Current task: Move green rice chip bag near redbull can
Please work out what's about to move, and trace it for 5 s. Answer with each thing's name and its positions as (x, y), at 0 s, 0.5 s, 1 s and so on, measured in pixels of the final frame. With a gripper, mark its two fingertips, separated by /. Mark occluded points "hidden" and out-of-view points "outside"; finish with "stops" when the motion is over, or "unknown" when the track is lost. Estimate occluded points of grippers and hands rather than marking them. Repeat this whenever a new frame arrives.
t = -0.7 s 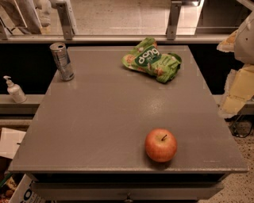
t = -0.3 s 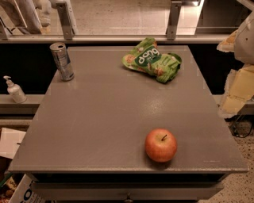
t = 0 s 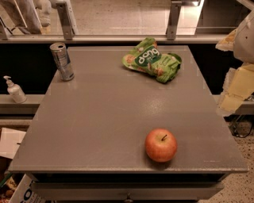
green rice chip bag: (152, 61) (152, 61) (152, 61) (152, 61) (152, 61) (152, 61) (152, 61) (152, 61) (149, 60) (142, 57) (127, 56)
robot gripper: (222, 113)/(216, 47) (199, 103)/(202, 47) (181, 93)/(191, 45) (167, 85)/(181, 43) (156, 80)/(171, 42) (150, 78)/(165, 42) (148, 77)/(161, 46) (148, 75)/(157, 50) (147, 68)/(154, 52) (141, 61)/(146, 49) (125, 59)/(130, 47)

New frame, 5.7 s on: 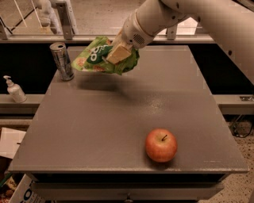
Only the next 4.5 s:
green rice chip bag: (106, 57) (96, 67) (86, 75) (83, 79) (81, 80) (80, 79) (82, 79) stops
robot gripper: (105, 60)/(110, 48) (94, 69)/(100, 56) (85, 78)/(90, 64) (81, 81)/(87, 68) (80, 82)/(85, 69) (79, 82)/(84, 68) (83, 88)/(85, 63) (87, 95)/(88, 55) (90, 92)/(91, 48) (101, 86)/(104, 41)

